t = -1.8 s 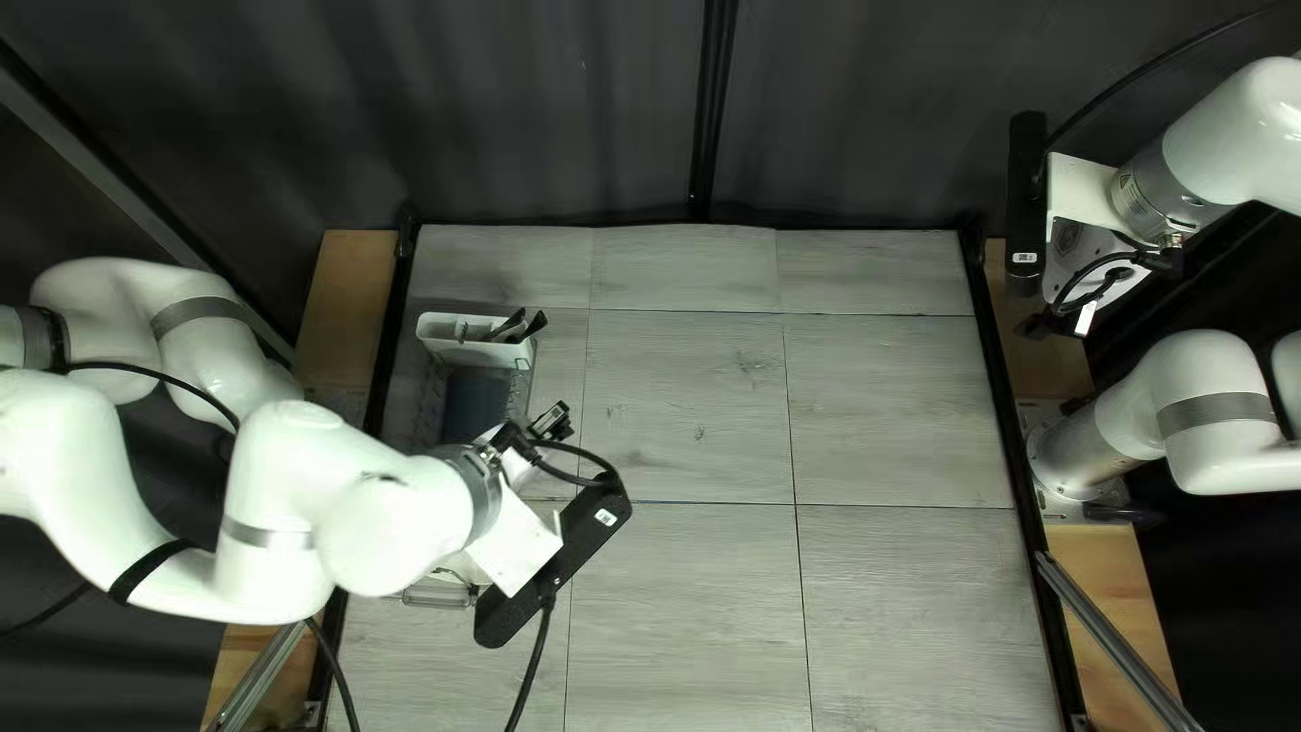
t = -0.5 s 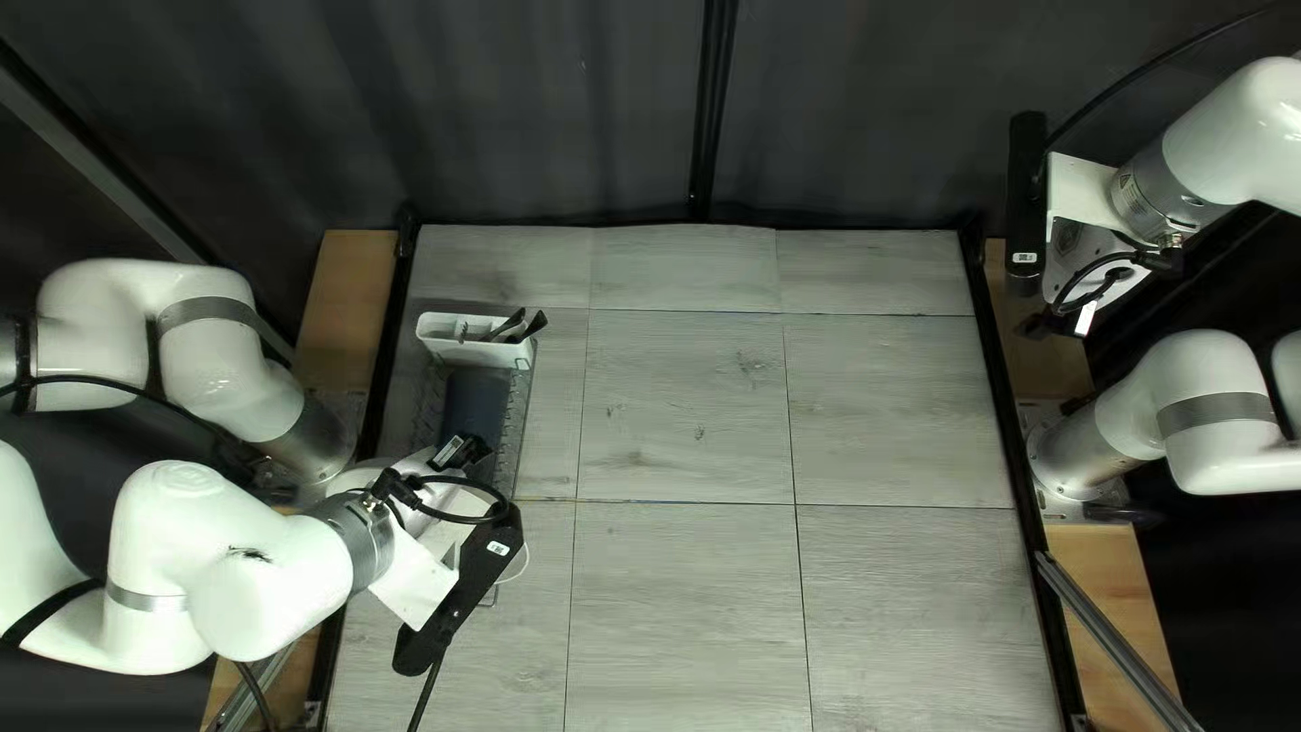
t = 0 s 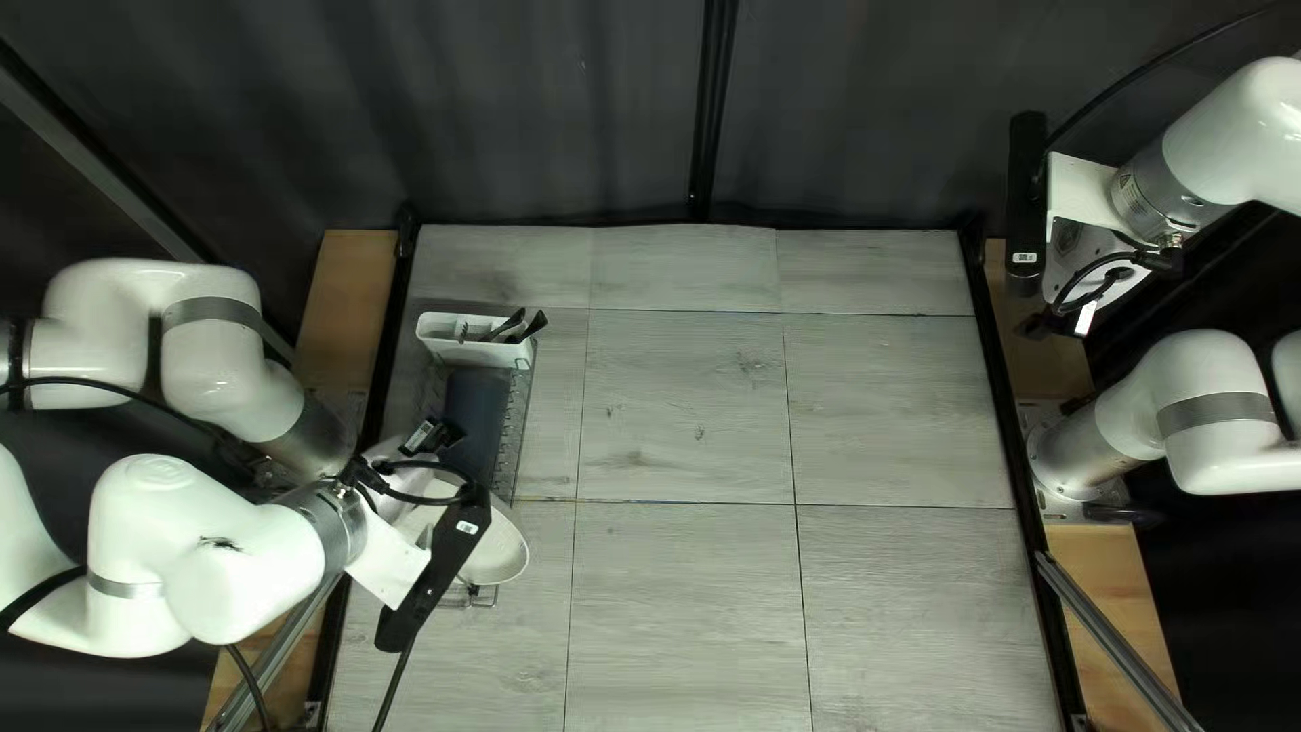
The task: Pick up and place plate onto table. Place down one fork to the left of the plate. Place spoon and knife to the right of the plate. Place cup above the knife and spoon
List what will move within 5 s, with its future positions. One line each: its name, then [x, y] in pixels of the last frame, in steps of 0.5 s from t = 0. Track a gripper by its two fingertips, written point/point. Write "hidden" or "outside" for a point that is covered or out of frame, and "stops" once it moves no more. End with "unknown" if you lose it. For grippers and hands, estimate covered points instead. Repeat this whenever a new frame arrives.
white plate: [449, 529] [449, 528] [446, 518] [448, 512] [459, 518] [457, 522] [455, 521] [456, 519] [461, 485] [466, 450] [510, 457]
robot's left gripper: [449, 434]/[409, 495] [447, 415]/[410, 475] [452, 407]/[414, 465] [434, 429]/[434, 429] [438, 418]/[410, 456] [461, 436]/[418, 491] [484, 442]/[443, 494] [464, 458]/[464, 458] [455, 440]/[455, 440] [506, 404]/[506, 404] [539, 403]/[539, 403]

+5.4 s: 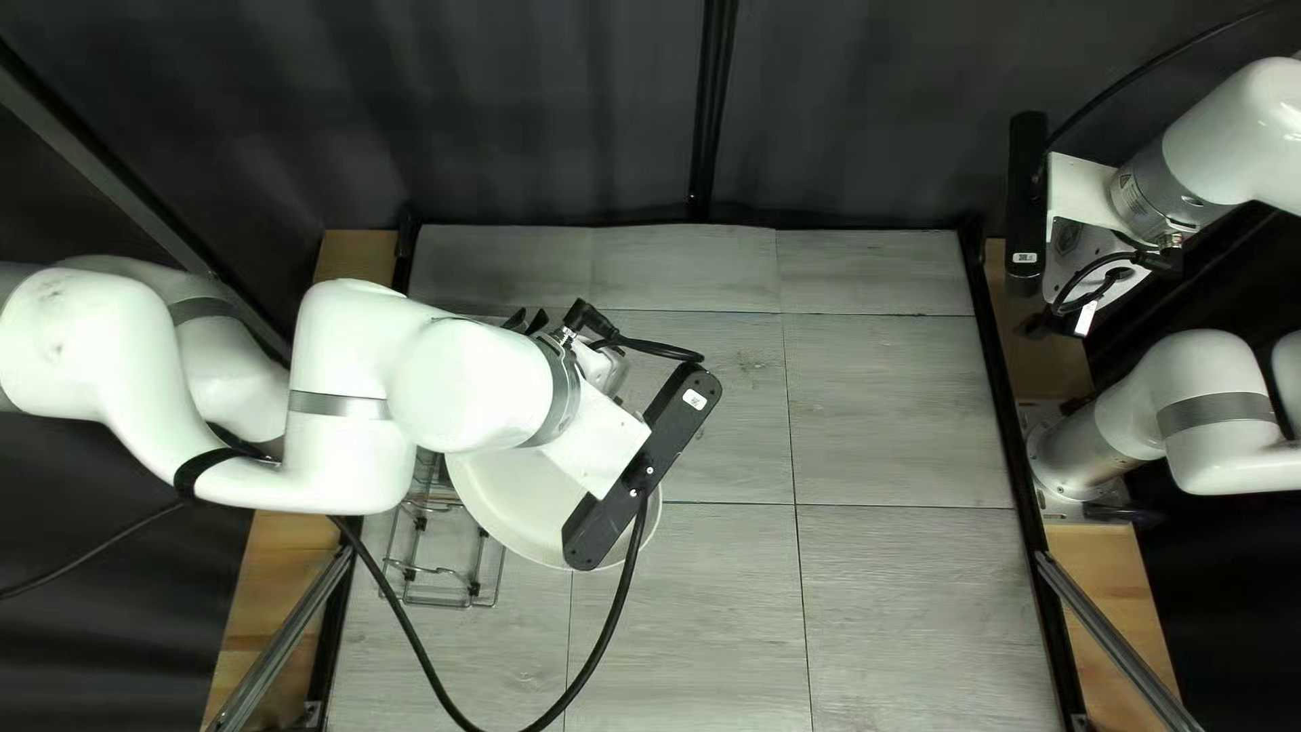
white plate: [553, 472] [619, 498] [657, 489] [694, 480] [705, 490] stops
robot's left gripper: [601, 401]/[601, 401] [651, 407]/[651, 407] [681, 396]/[681, 396] [706, 383]/[706, 383] [713, 396]/[713, 396] [717, 368]/[712, 420] [697, 352]/[690, 406] [628, 318]/[622, 379] [558, 287]/[548, 355] [537, 289]/[523, 356] [530, 289]/[517, 355]

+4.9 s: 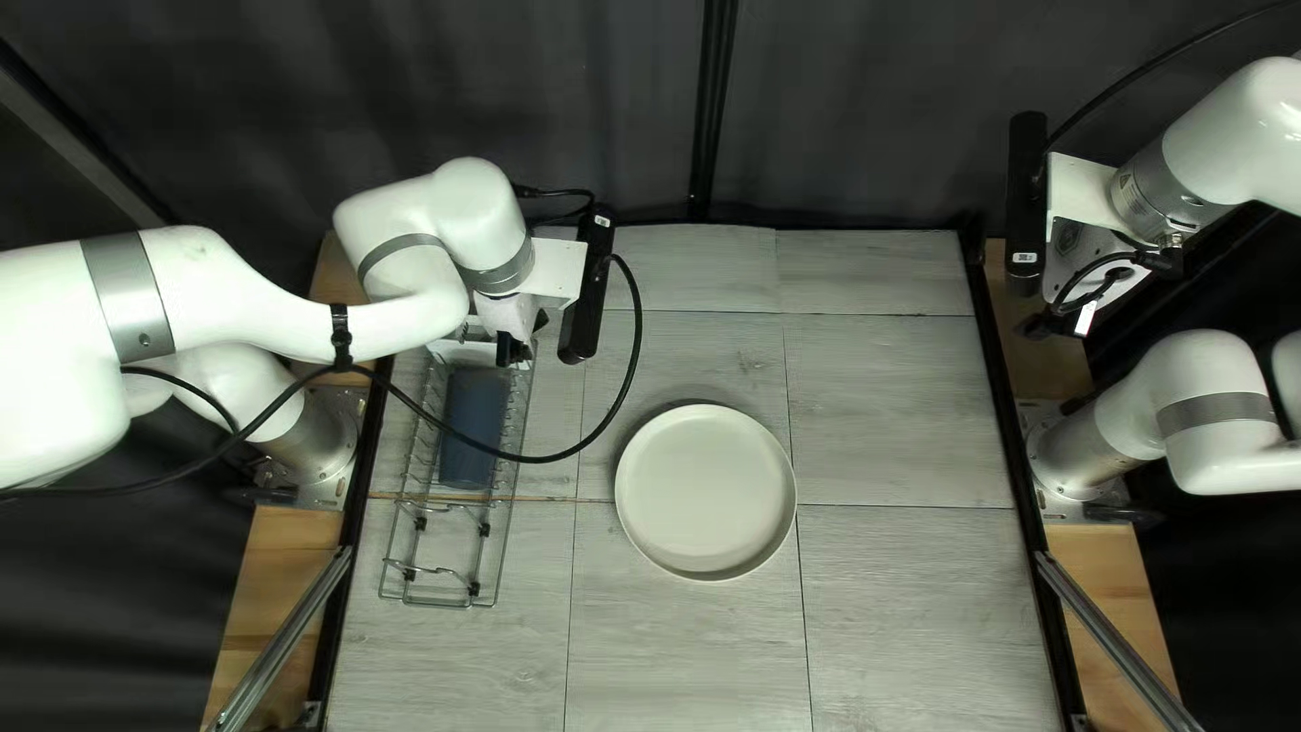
black knife: hidden hidden hidden [498, 333] [498, 333] [498, 333] [498, 333] [499, 334] [505, 338] [511, 341] [512, 298]
robot's left gripper: [532, 290]/[519, 355] [530, 289]/[509, 355] [530, 290]/[509, 355] [532, 282]/[526, 349] [539, 292]/[584, 341] [516, 290]/[570, 333] [489, 286]/[555, 315] [480, 293]/[547, 319] [507, 313]/[514, 316] [510, 313]/[510, 313] [492, 266]/[492, 266]

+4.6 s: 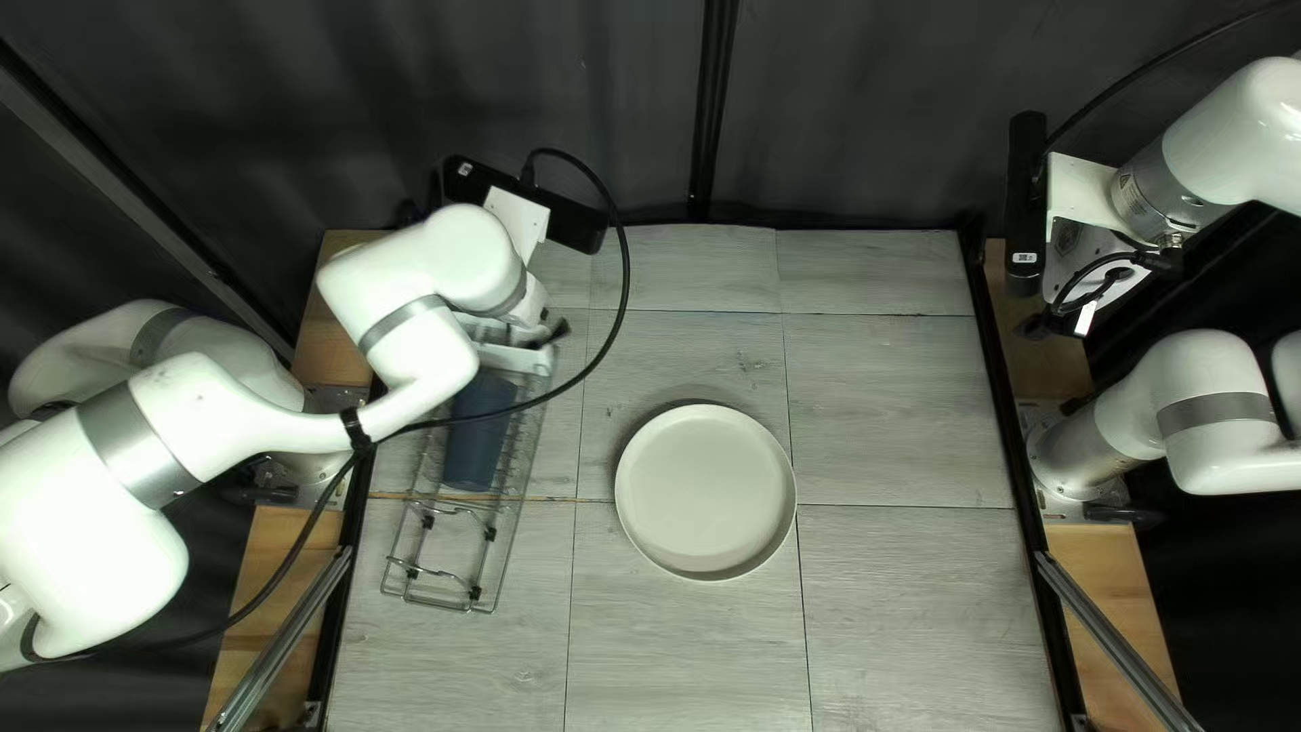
black knife: [512, 342] [512, 287] [515, 248] [537, 253] [572, 249] [586, 252] [621, 292] [621, 297] [603, 262] [573, 234] [542, 239]
robot's left gripper: [508, 308]/[508, 308] [492, 256]/[492, 256] [502, 206]/[502, 206] [520, 199]/[520, 199] [548, 181]/[548, 181] [562, 190]/[562, 190] [599, 236]/[599, 236] [601, 243]/[601, 243] [573, 190]/[573, 190] [531, 155]/[531, 155] [483, 161]/[483, 161]

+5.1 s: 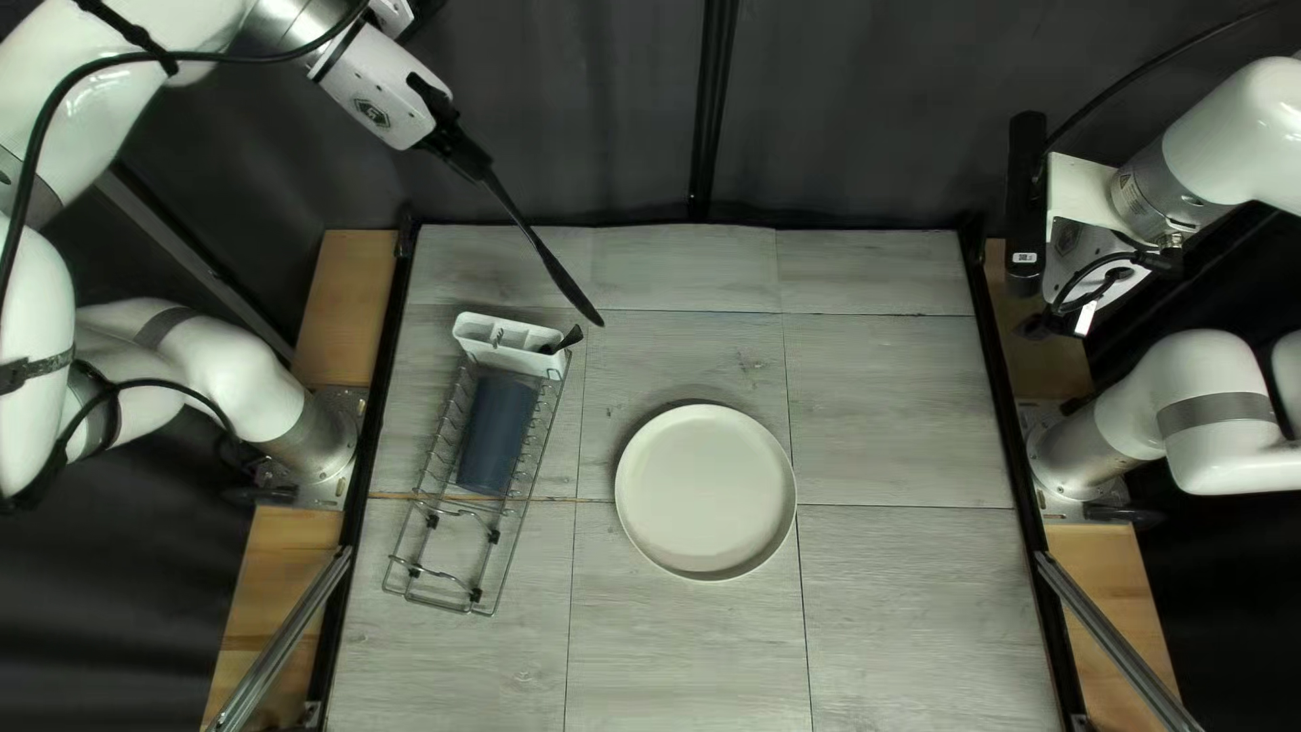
black knife: [535, 242] [553, 239] [598, 258] [644, 277] [665, 291] [668, 300] [669, 313] [693, 345] [711, 366] [721, 378] [725, 378]
robot's left gripper: [478, 168]/[478, 168] [500, 168]/[500, 168] [544, 173]/[544, 173] [604, 197]/[604, 197] [664, 232]/[664, 232] [644, 228]/[644, 228] [635, 243]/[635, 243] [666, 271]/[666, 271] [679, 299]/[679, 299] [701, 299]/[701, 299] [704, 300]/[704, 300]

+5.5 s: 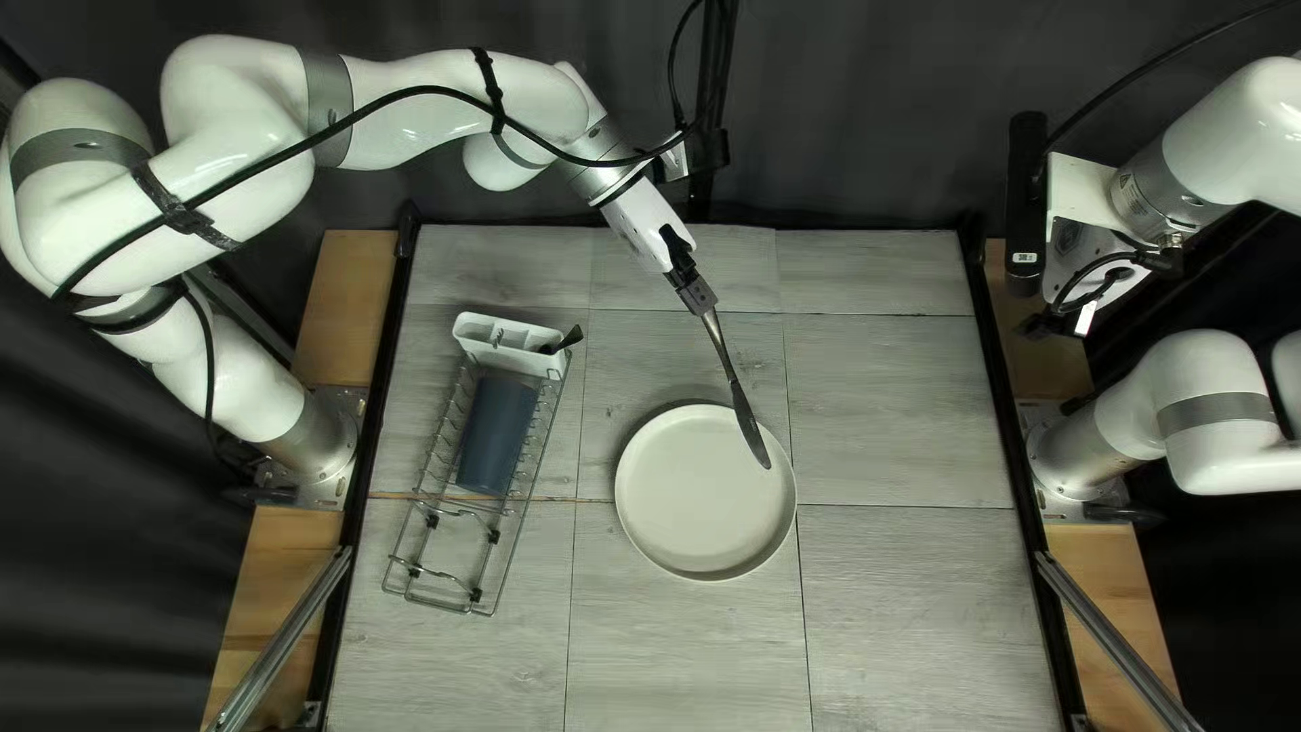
robot's right gripper: [1028, 328]/[1029, 255] [1028, 328]/[1029, 255] [1028, 328]/[1029, 255] [1029, 343]/[1024, 272] [999, 393]/[1001, 317] [861, 448]/[892, 377] [817, 465]/[850, 396] [757, 474]/[800, 418] [730, 457]/[781, 410] [723, 453]/[775, 410] [744, 430]/[746, 428]

